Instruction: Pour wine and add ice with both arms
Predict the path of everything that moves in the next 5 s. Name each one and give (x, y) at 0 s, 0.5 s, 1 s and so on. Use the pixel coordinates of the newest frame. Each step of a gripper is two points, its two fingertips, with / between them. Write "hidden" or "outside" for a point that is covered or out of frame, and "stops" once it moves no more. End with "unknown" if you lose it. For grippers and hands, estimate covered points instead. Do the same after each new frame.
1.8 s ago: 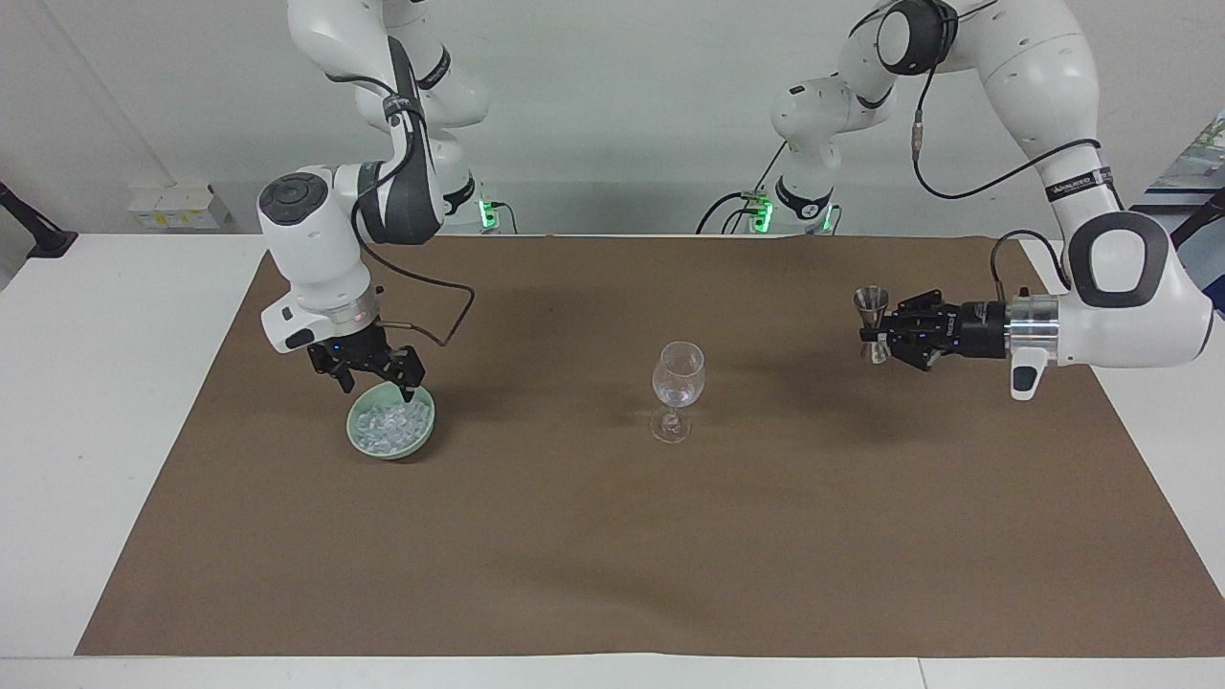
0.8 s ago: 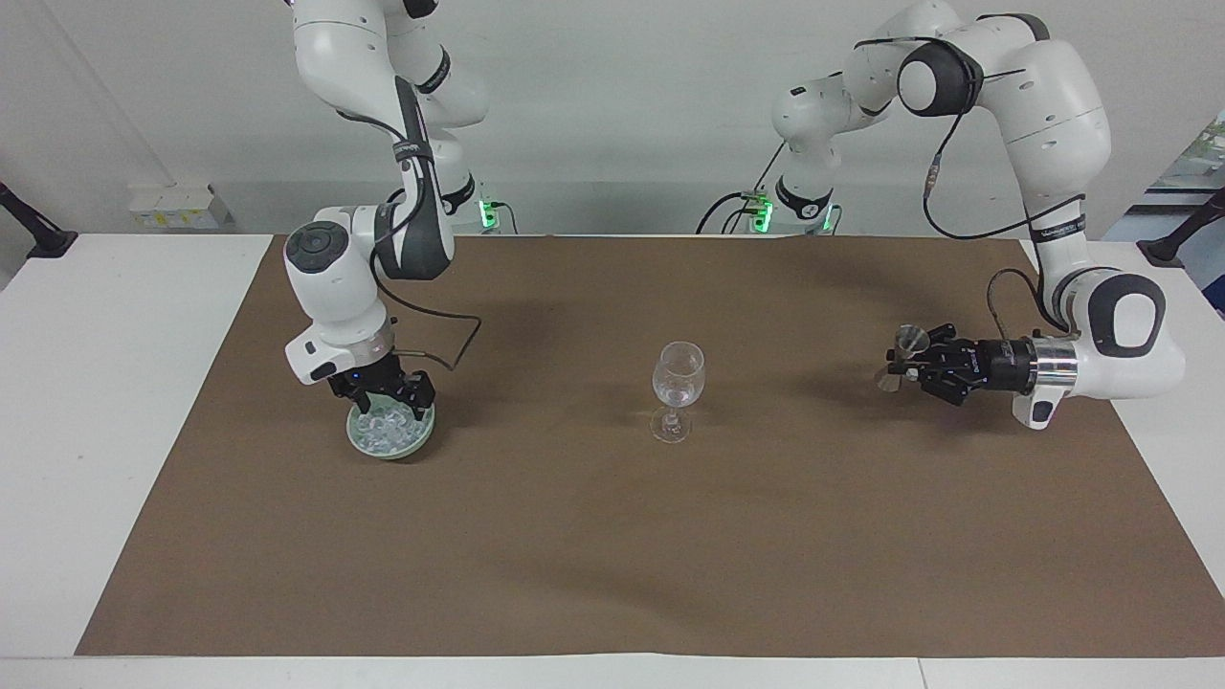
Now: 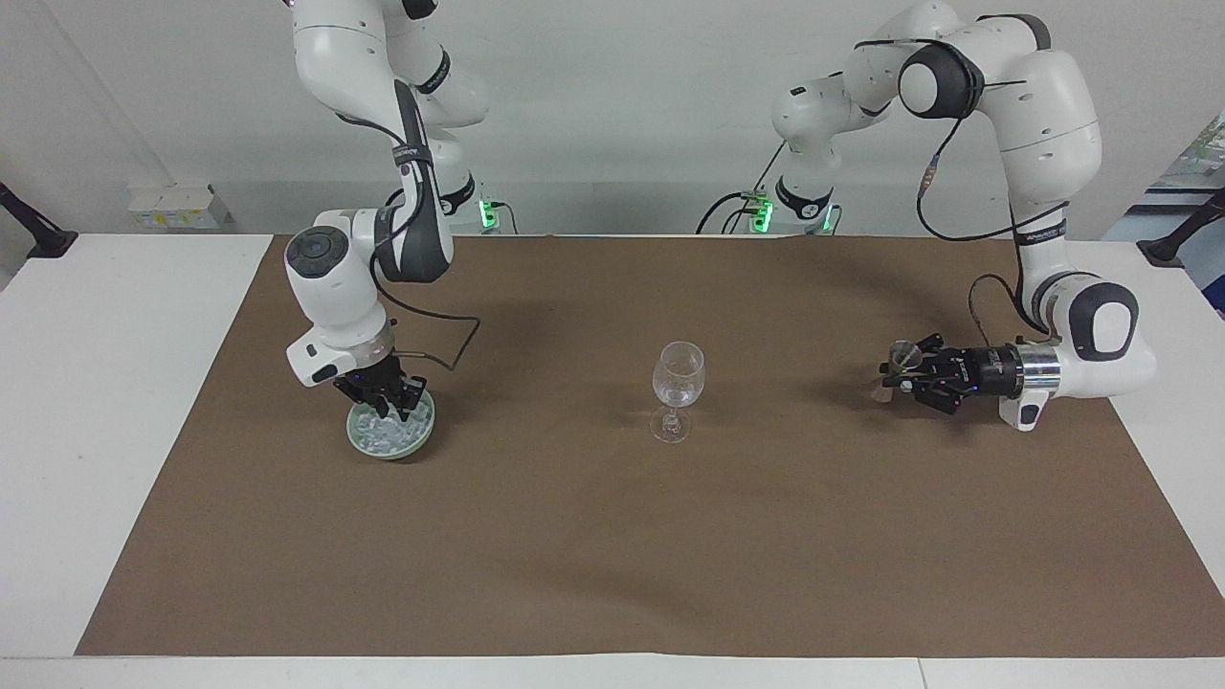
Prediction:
clear ice cube: (396, 415) (389, 414) (372, 387) (363, 354) (397, 345) (460, 337) (552, 321) (628, 316) (669, 328) (682, 340) (683, 346)
robot's left gripper: (885, 382)/(882, 371) (879, 388)/(876, 377) (883, 390)/(880, 379) (880, 392)/(877, 382) (880, 394)/(878, 384) (879, 395)/(876, 385) (879, 397)/(876, 384) (881, 401)/(875, 380) (891, 410)/(880, 367) (913, 405)/(903, 362) (965, 396)/(955, 355)
robot's right gripper: (384, 415)/(406, 418) (384, 418)/(398, 420) (369, 383)/(384, 385) (360, 348)/(375, 350) (383, 344)/(400, 345) (455, 334)/(472, 335) (549, 311)/(565, 311) (627, 311)/(643, 311) (671, 324)/(688, 324) (677, 337)/(693, 338) (677, 343)/(692, 344)

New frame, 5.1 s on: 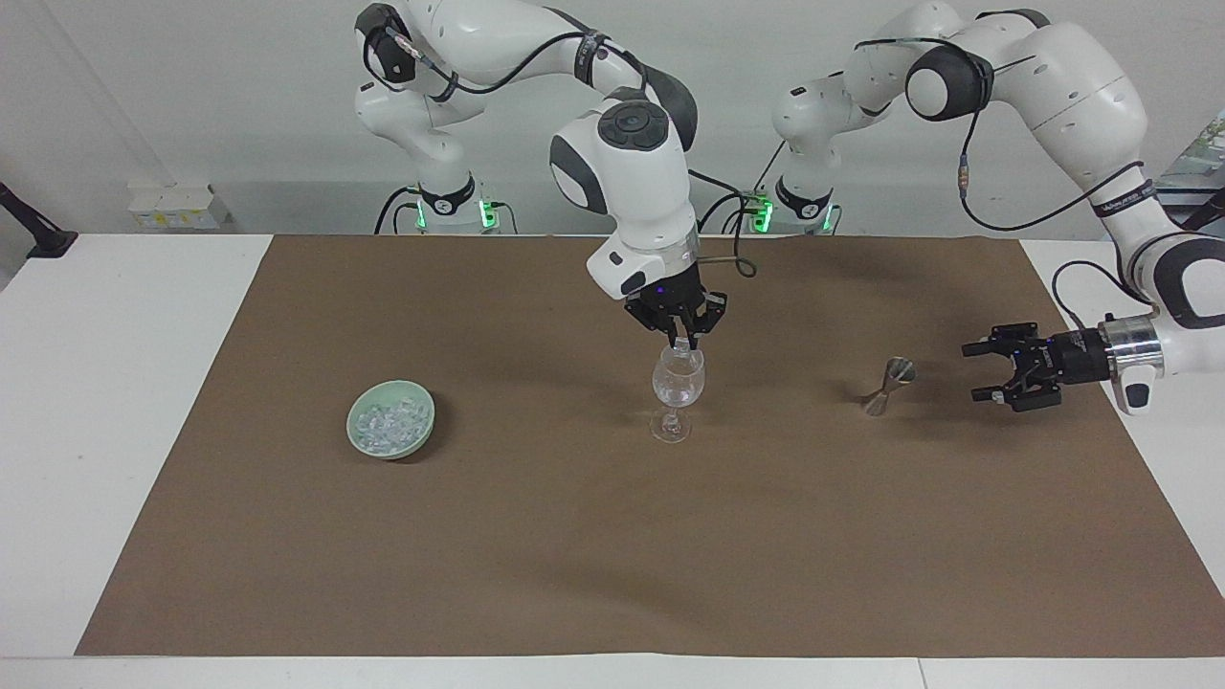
clear ice cube: (683, 346) (683, 349) (683, 350) (683, 350) (683, 350) (683, 350) (678, 386) stops
robot's left gripper: (975, 394)/(966, 353) (1017, 375)/(1011, 338) (1042, 329)/(1046, 301) (1056, 276)/(1069, 256) (1037, 235)/(1073, 222) (981, 200)/(1043, 198) (932, 218)/(996, 217) (925, 210)/(989, 210) (933, 215)/(997, 214) stops
robot's right gripper: (676, 344)/(692, 345) (677, 346)/(692, 347) (677, 346)/(692, 347) (677, 346)/(692, 347) (677, 346)/(692, 347) (677, 346)/(692, 347) (674, 346)/(695, 347) (675, 345)/(696, 346) (679, 334)/(700, 335) (607, 311)/(647, 314) (494, 266)/(560, 272)

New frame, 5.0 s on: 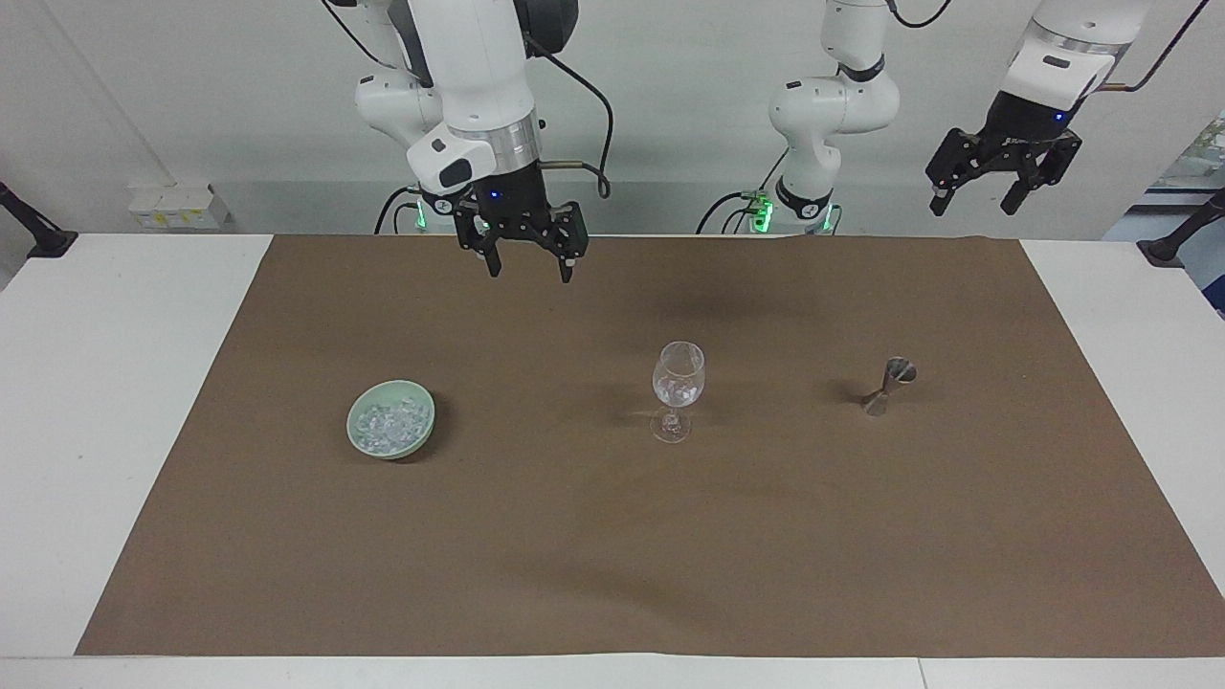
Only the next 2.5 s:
robot's right gripper: (498, 271)/(563, 276) (432, 251)/(500, 254) (352, 229)/(420, 236) (324, 219)/(392, 229) stops

